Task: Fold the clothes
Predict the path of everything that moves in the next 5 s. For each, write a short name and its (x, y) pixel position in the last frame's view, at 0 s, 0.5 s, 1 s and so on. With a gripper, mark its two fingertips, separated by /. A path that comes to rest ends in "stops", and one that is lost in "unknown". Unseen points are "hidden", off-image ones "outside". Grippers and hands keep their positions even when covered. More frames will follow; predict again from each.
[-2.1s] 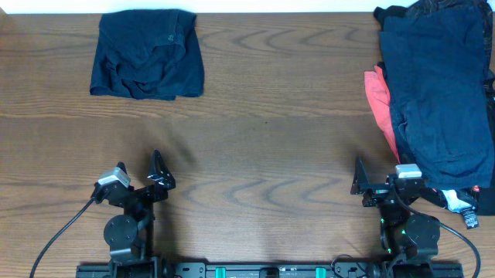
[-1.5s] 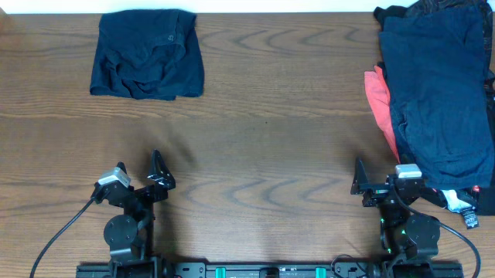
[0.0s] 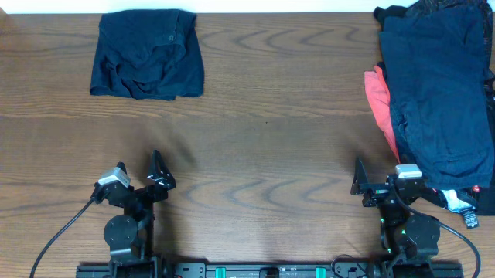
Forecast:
robot's left gripper: (123, 162)/(157, 151) (123, 162)/(157, 151) (123, 162)/(157, 151) (123, 162)/(157, 151) (123, 162)/(157, 151) (123, 162)/(157, 151) (127, 160)/(161, 151) (134, 151)/(171, 146) (136, 133)/(175, 129) (147, 140)/(183, 136) (156, 142)/(189, 137)
robot's right gripper: (358, 158)/(401, 155) (358, 158)/(401, 155) (358, 158)/(401, 155) (358, 158)/(401, 155) (358, 158)/(401, 155) (358, 158)/(401, 155) (353, 155)/(396, 148) (346, 156)/(388, 143) (353, 119)/(398, 103) (338, 115)/(376, 105) (395, 125)/(429, 135)

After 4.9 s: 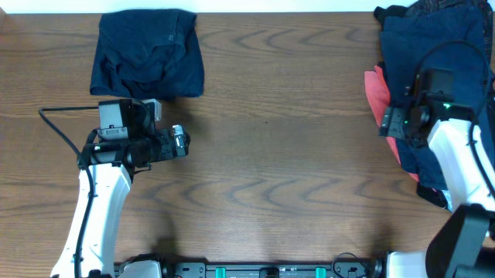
dark blue shorts: (438, 99) (438, 99) (438, 99) (426, 98) (408, 97) (322, 104) (277, 114) (277, 114) (277, 114) (267, 120) (221, 153)
robot's left gripper: (155, 143)/(188, 138) (156, 140)/(189, 135) (156, 139)/(189, 135) (155, 138)/(189, 133) (155, 136)/(188, 132) (136, 136)/(170, 128) (134, 139)/(168, 131) (163, 119)/(195, 119) (194, 115)/(213, 117) (175, 118)/(176, 118) (136, 171)/(137, 170)
robot's right gripper: (389, 126)/(424, 135) (402, 120)/(427, 128) (404, 128)/(411, 130) (417, 116)/(417, 116) (377, 95)/(377, 95) (237, 132)/(253, 123) (264, 133)/(300, 123) (289, 130)/(326, 124) (292, 130)/(323, 124) (293, 126)/(320, 121) (292, 131)/(320, 126)

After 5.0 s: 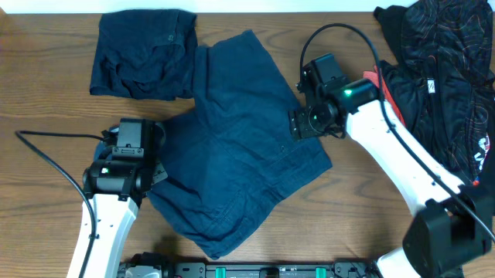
dark blue shorts: (221, 153) (222, 152) (222, 152) (267, 124) (276, 118) stops
robot's left gripper: (136, 171)/(137, 170) (102, 180)/(130, 160) (101, 170)/(129, 149) (104, 166)/(132, 145) (115, 161)/(145, 142) (134, 167)/(167, 156) (144, 151)/(173, 137) (176, 150)/(198, 144) (180, 170)/(181, 169) (164, 171)/(164, 171) (162, 171)/(163, 171)
robot's right gripper: (292, 131)/(320, 126) (297, 146)/(322, 141) (315, 148)/(315, 148) (350, 81)/(350, 81) (352, 67)/(389, 60) (336, 93)/(377, 92) (329, 133)/(372, 142) (322, 156)/(362, 166) (319, 161)/(358, 170) (309, 180)/(343, 189) (303, 203)/(326, 209)

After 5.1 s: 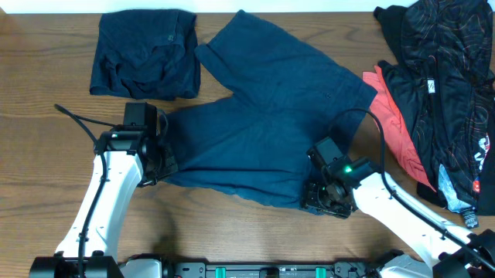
dark blue shorts: (274, 120) (279, 124) (291, 135) (295, 145) (299, 154) (300, 158) (300, 158) (301, 155) (302, 150) (303, 145) (306, 139)
robot's left gripper: (162, 171)/(163, 171) (162, 171)/(162, 171) (157, 177)/(157, 176) (155, 187)/(157, 186) (174, 212)/(196, 208) (212, 224)/(240, 227) (218, 241)/(245, 248) (233, 246)/(257, 257) (240, 247)/(240, 247) (231, 185)/(231, 185) (217, 154)/(218, 154)
robot's right gripper: (302, 203)/(326, 210) (316, 210)/(316, 210) (366, 191)/(366, 191) (380, 194)/(380, 194) (379, 191)/(379, 191) (379, 192)/(380, 192) (379, 193)/(380, 193) (379, 194)/(380, 194) (379, 194)/(380, 194) (380, 191)/(380, 191) (389, 187)/(389, 187)

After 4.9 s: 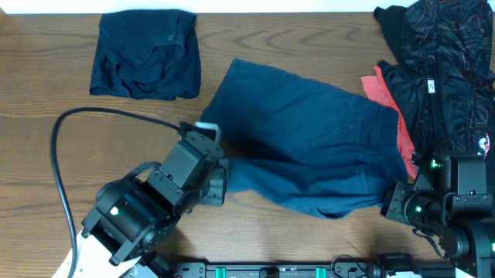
dark blue shorts: (308, 141) (298, 130) (291, 126) (291, 126) (291, 126) (291, 126) (290, 126) (289, 127) (247, 130) (244, 133) (234, 134)
robot's left gripper: (215, 167)/(216, 167) (232, 97)/(233, 97) (230, 69)/(231, 69) (230, 79)/(239, 79) (184, 89)/(219, 90) (186, 105)/(217, 113) (192, 120)/(218, 128) (205, 134)/(206, 134) (161, 139)/(162, 138) (156, 139)/(157, 139) (154, 126)/(155, 125)
robot's right gripper: (387, 194)/(387, 194) (394, 149)/(394, 149) (385, 112)/(385, 112) (374, 110)/(385, 114) (370, 113)/(406, 125) (346, 107)/(384, 113) (346, 108)/(384, 114) (345, 109)/(382, 114) (341, 110)/(368, 115) (328, 125)/(328, 125) (319, 132)/(319, 132)

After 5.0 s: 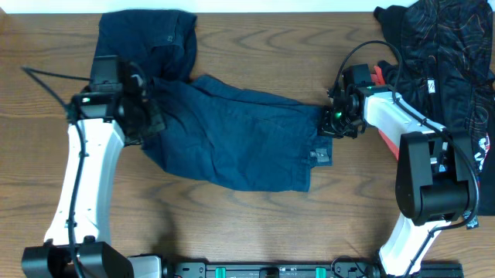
dark blue shorts: (234, 134) (232, 134) (225, 137) (224, 138) (228, 139) (261, 141) (282, 133) (267, 124) (239, 120) (272, 112) (313, 102)
robot's left gripper: (154, 126)/(155, 125) (151, 125)/(152, 125) (132, 128)/(161, 121) (131, 123)/(160, 116) (137, 126)/(163, 120) (145, 131)/(168, 125) (169, 136)/(189, 133) (180, 144)/(197, 142) (183, 149)/(198, 147) (181, 149)/(202, 147) (180, 149)/(203, 147)
robot's right gripper: (319, 132)/(319, 132) (314, 133)/(330, 137) (312, 136)/(335, 141) (303, 133)/(325, 136) (307, 143)/(308, 143) (342, 150)/(342, 150) (368, 109)/(368, 109) (307, 90)/(307, 90) (273, 90)/(273, 90) (304, 80)/(304, 80) (360, 69)/(360, 69)

